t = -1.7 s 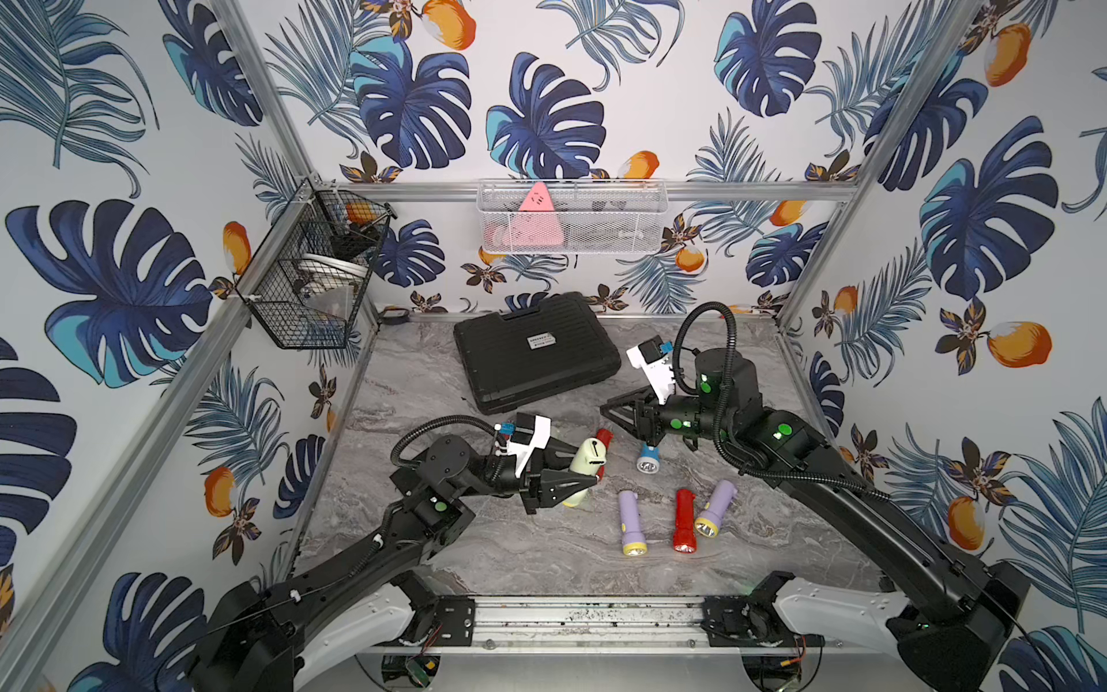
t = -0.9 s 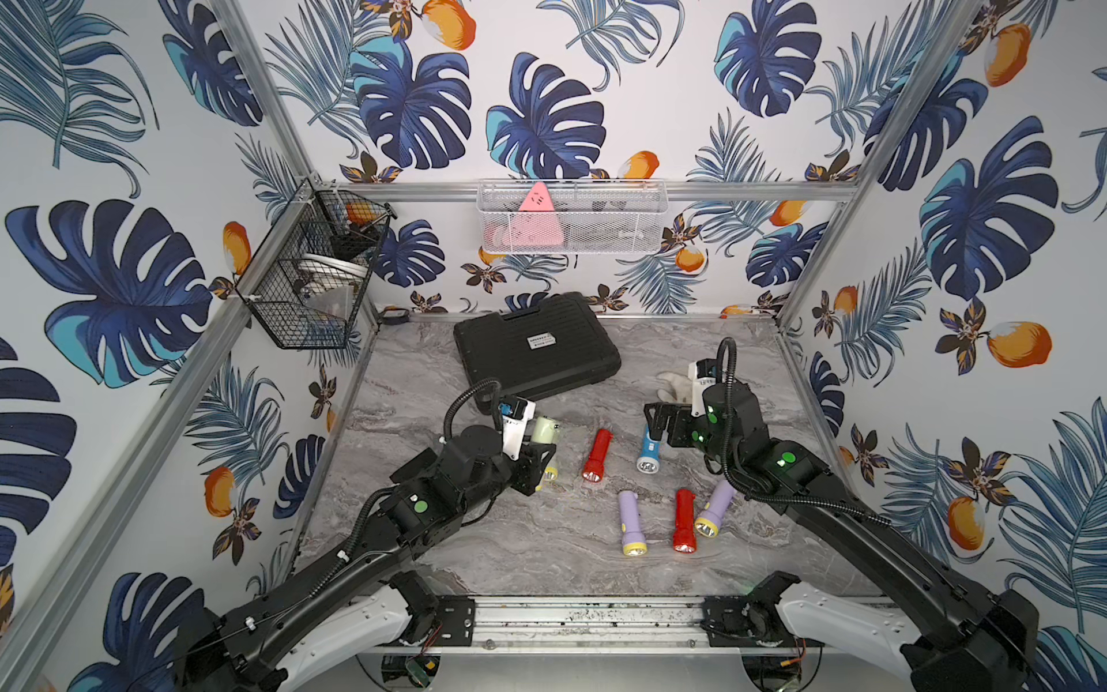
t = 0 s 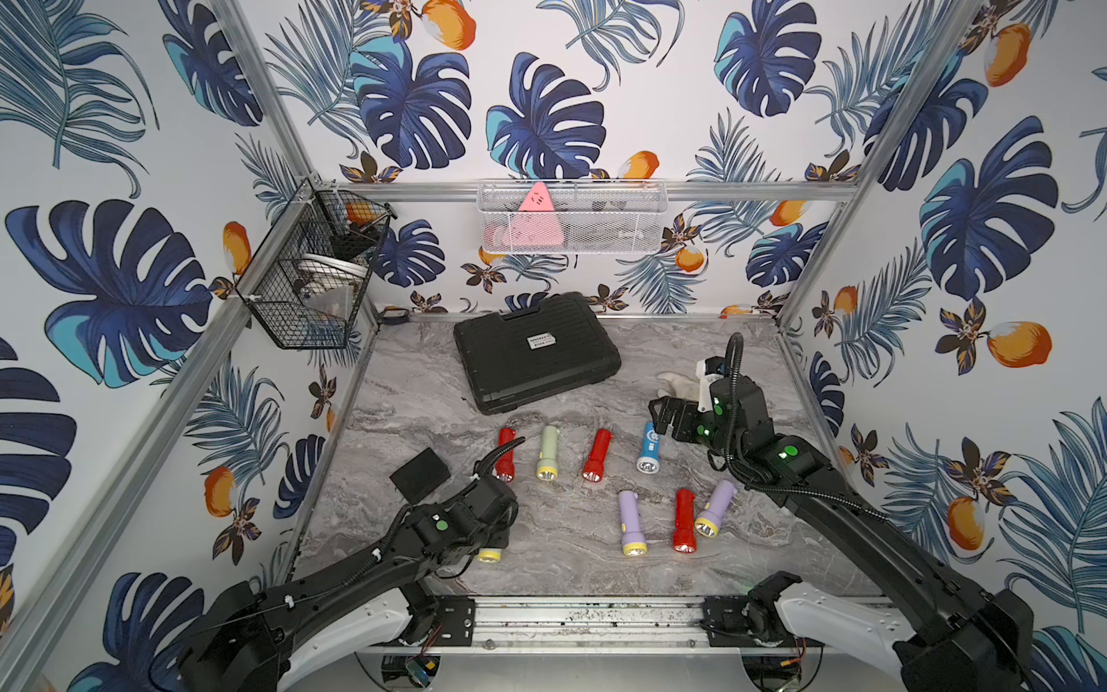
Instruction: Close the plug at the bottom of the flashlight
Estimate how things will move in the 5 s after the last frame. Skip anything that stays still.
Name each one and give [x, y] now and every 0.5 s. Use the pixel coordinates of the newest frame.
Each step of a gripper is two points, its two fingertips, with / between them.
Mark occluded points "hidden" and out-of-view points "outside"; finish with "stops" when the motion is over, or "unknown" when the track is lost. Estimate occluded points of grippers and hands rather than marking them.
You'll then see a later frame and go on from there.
purple flashlight with yellow rim: [631, 522] [631, 522] [631, 522] [631, 522] [631, 522] [631, 522] [631, 521] [628, 517] [620, 506] [604, 481] [586, 474]
robot's left gripper: [487, 522]/[505, 523] [487, 528]/[504, 528] [486, 521]/[512, 520] [515, 501]/[542, 504] [591, 506]/[619, 516] [622, 518]/[652, 533] [621, 515]/[645, 530] [623, 517]/[638, 527] [621, 494]/[637, 505] [603, 472]/[618, 485] [592, 461]/[603, 475]
robot's right gripper: [652, 404]/[692, 411] [650, 405]/[691, 413] [651, 405]/[691, 413] [667, 412]/[707, 425] [694, 418]/[733, 436] [699, 417]/[738, 436] [700, 417]/[738, 436] [700, 415]/[739, 435] [706, 398]/[746, 419] [679, 393]/[713, 407] [660, 399]/[681, 398]

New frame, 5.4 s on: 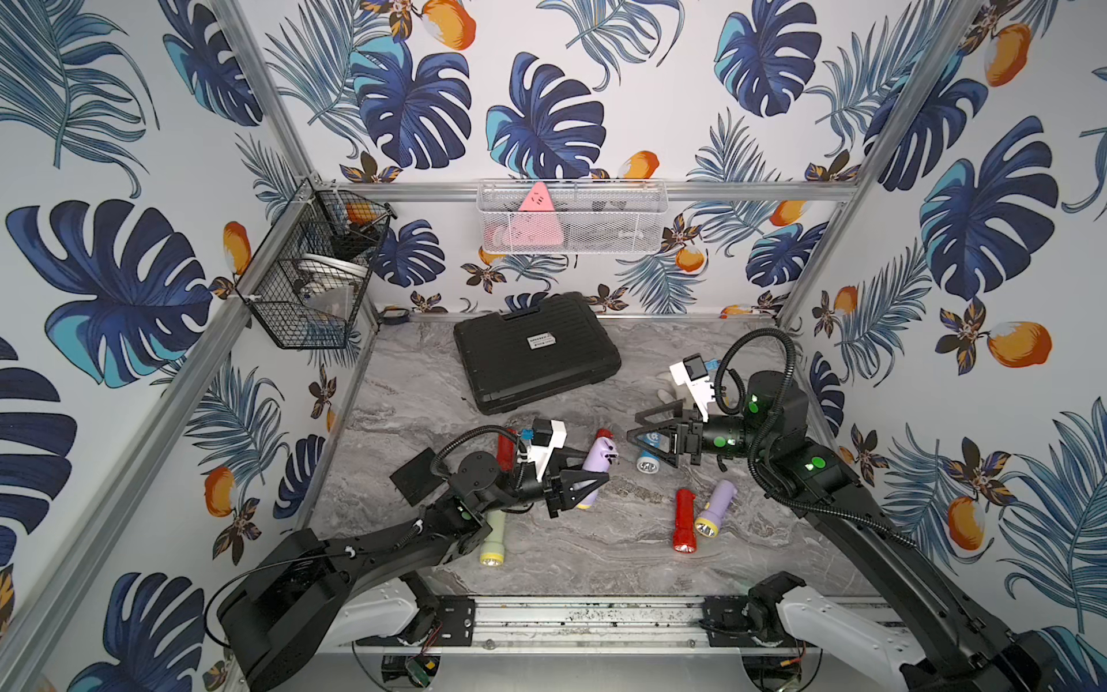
purple flashlight with yellow rim: [593, 472] [595, 483] [595, 488] [595, 488] [595, 488] [592, 485] [590, 482] [591, 472] [587, 472] [574, 462] [552, 490]
robot's left gripper: [602, 460]/[607, 476] [607, 473]/[607, 492] [607, 474]/[607, 493] [610, 476]/[609, 494] [610, 475]/[609, 493] [606, 472]/[605, 490] [604, 470]/[604, 488] [606, 462]/[606, 477] [602, 463]/[598, 483] [586, 452]/[588, 471] [554, 479]/[568, 485]
robot's right gripper: [628, 434]/[636, 418] [614, 451]/[615, 434] [612, 459]/[612, 442] [610, 462]/[610, 446] [607, 461]/[606, 450] [601, 448]/[600, 443] [599, 445]/[599, 444] [597, 428]/[597, 424] [609, 400]/[622, 390] [621, 401]/[654, 393] [649, 409]/[691, 414]

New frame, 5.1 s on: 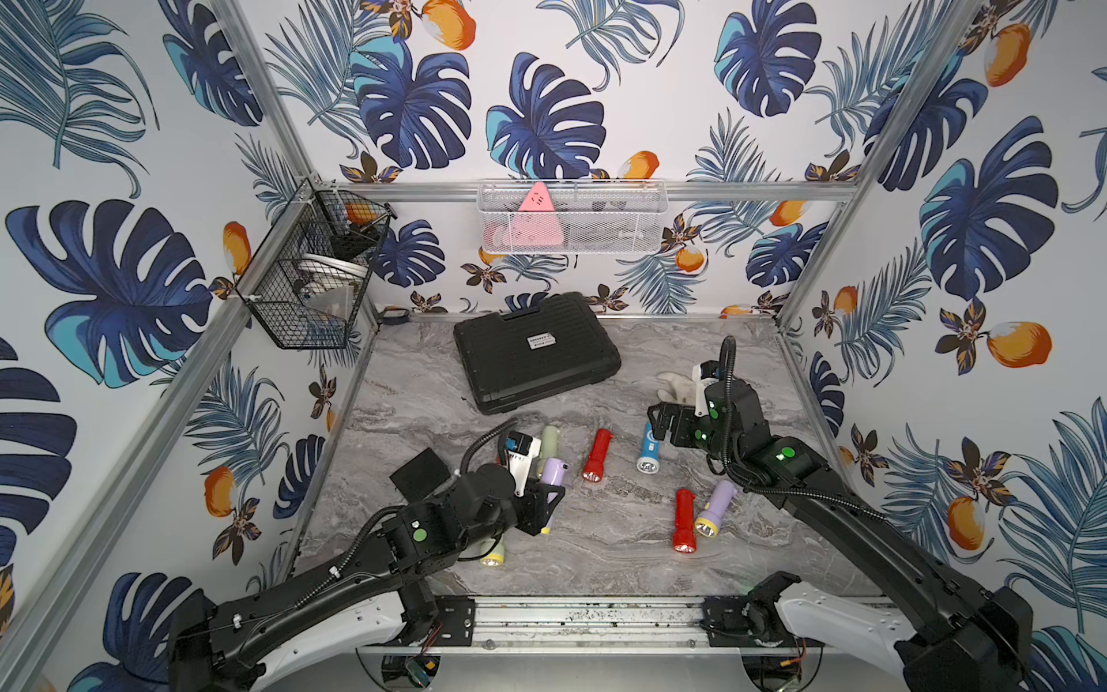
purple flashlight with yellow rim: [548, 495] [537, 527] [545, 533] stops
robot's left gripper: [548, 486]/[564, 492] [529, 520]/[547, 523] [540, 527]/[558, 529] [541, 531]/[558, 532] [537, 531]/[554, 532] [536, 518]/[568, 521] [552, 482]/[586, 492] [530, 456]/[574, 466] [519, 464]/[563, 473] [513, 474]/[556, 482] [512, 473]/[555, 481]
robot's right gripper: [650, 410]/[692, 415] [652, 416]/[693, 422] [657, 425]/[698, 431] [658, 425]/[699, 431] [658, 424]/[698, 431] [659, 420]/[700, 428] [673, 434]/[715, 447] [668, 479]/[703, 494] [671, 501]/[699, 514] [668, 509]/[695, 519] [668, 514]/[689, 521]

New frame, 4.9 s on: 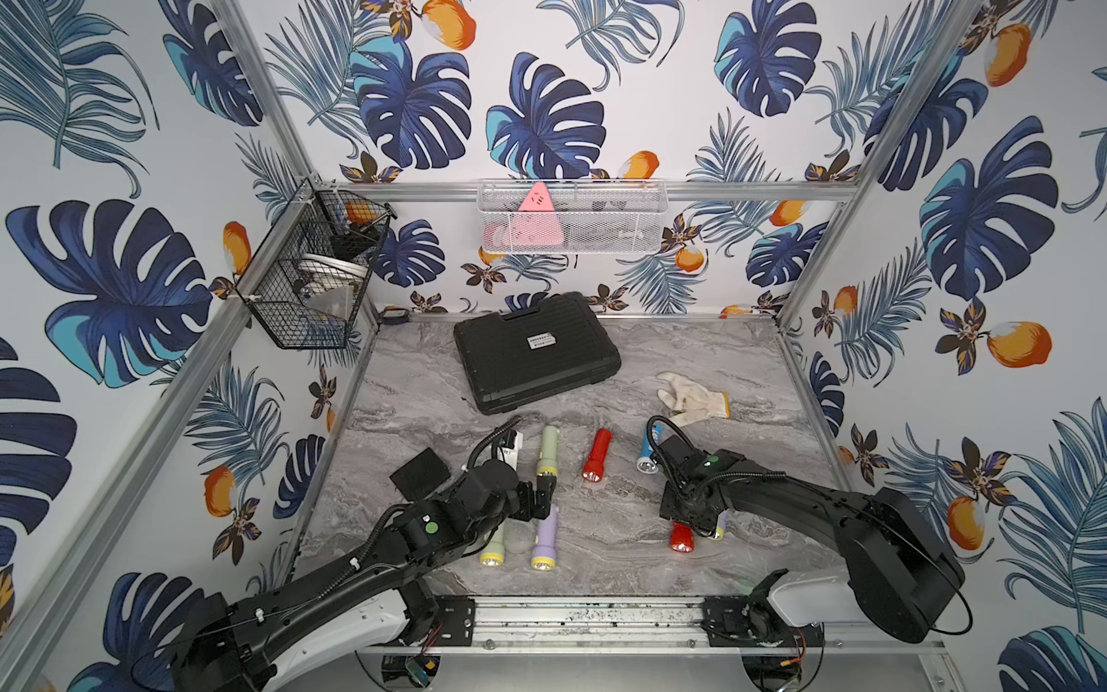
red flashlight: [683, 519] [676, 514] [659, 462] [645, 441] [634, 434] [628, 436] [621, 438] stops
robot's left gripper: [512, 473]/[555, 481] [509, 472]/[552, 479] [519, 449]/[563, 455] [545, 432]/[579, 428] [570, 428]/[588, 411] [577, 413]/[592, 395] [573, 420]/[588, 402] [576, 422]/[590, 401] stops
robot's right gripper: [668, 513]/[691, 521] [667, 511]/[684, 517] [645, 453]/[661, 452] [626, 433]/[640, 423] [604, 410]/[618, 397] [599, 417]/[612, 402] [589, 420]/[601, 405] stops

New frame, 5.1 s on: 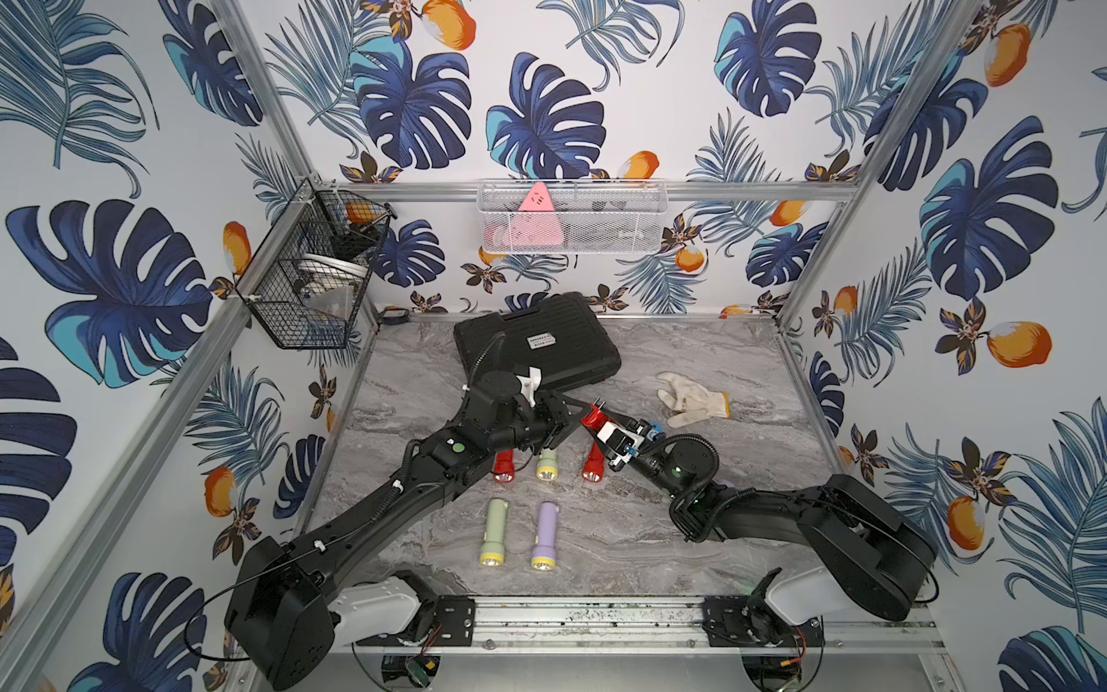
red flashlight: [616, 439] [616, 439] [617, 432] [625, 423] [634, 414] [632, 427] [616, 473] [600, 519] [594, 529] stops
robot's left gripper: [583, 421]/[591, 408] [584, 422]/[594, 409] [588, 418]/[591, 415] [585, 418]/[588, 415] [538, 428]/[555, 421] [507, 443]/[544, 439] stops
robot's right gripper: [584, 423]/[596, 407] [584, 423]/[595, 407] [588, 418]/[600, 404] [589, 418]/[602, 403] [611, 396]/[626, 384] [620, 436]/[636, 435] [596, 518]/[613, 520] [588, 527]/[604, 530] [576, 523]/[600, 529] [592, 528]/[617, 534] [596, 499]/[628, 504]

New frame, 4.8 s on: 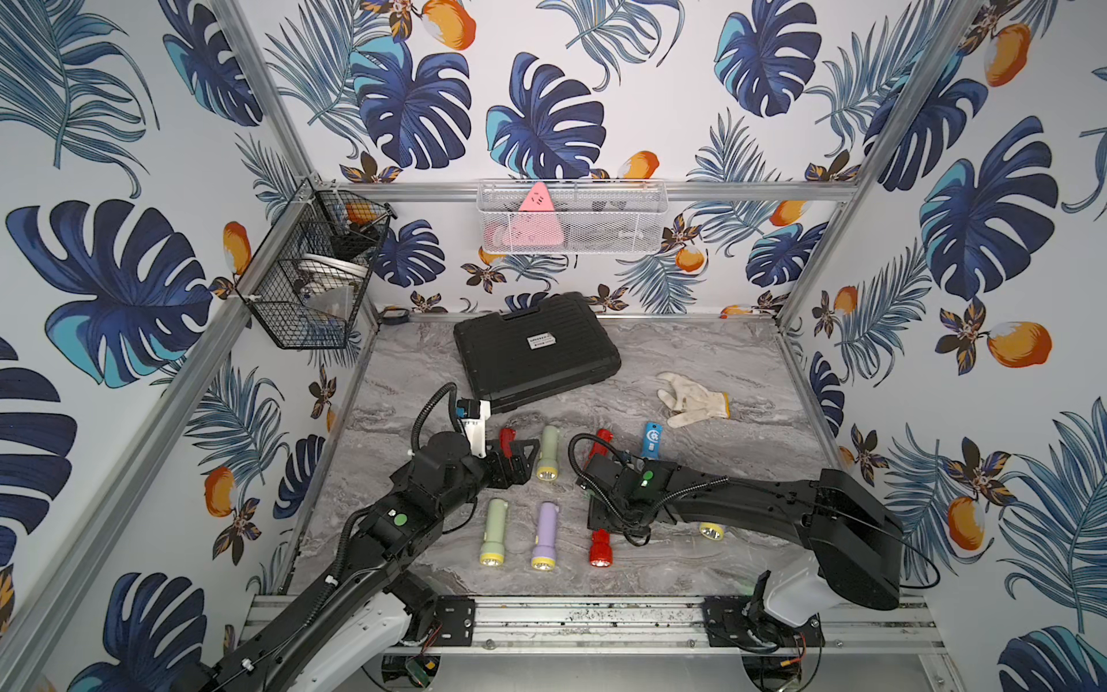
purple flashlight with yellow rim: [718, 510] [718, 510] [718, 510] [719, 510] [720, 510] [713, 496] [690, 455] [659, 427] [639, 430] [620, 446] [609, 443]
robot's left gripper: [500, 443]/[539, 444] [506, 448]/[544, 449] [508, 450]/[545, 451] [510, 449]/[547, 451] [511, 449]/[547, 451] [511, 449]/[548, 450] [519, 448]/[555, 448] [542, 422]/[575, 420] [564, 433]/[582, 413] [568, 431]/[575, 409] [568, 440]/[572, 416]
robot's right gripper: [591, 519]/[619, 524] [646, 455]/[681, 469] [712, 464]/[741, 483] [708, 491]/[731, 508] [708, 496]/[729, 511] [709, 495]/[722, 504] [704, 434]/[719, 442] [644, 414]/[659, 408] [612, 424]/[625, 410] [593, 438]/[603, 421] [580, 435]/[589, 419]

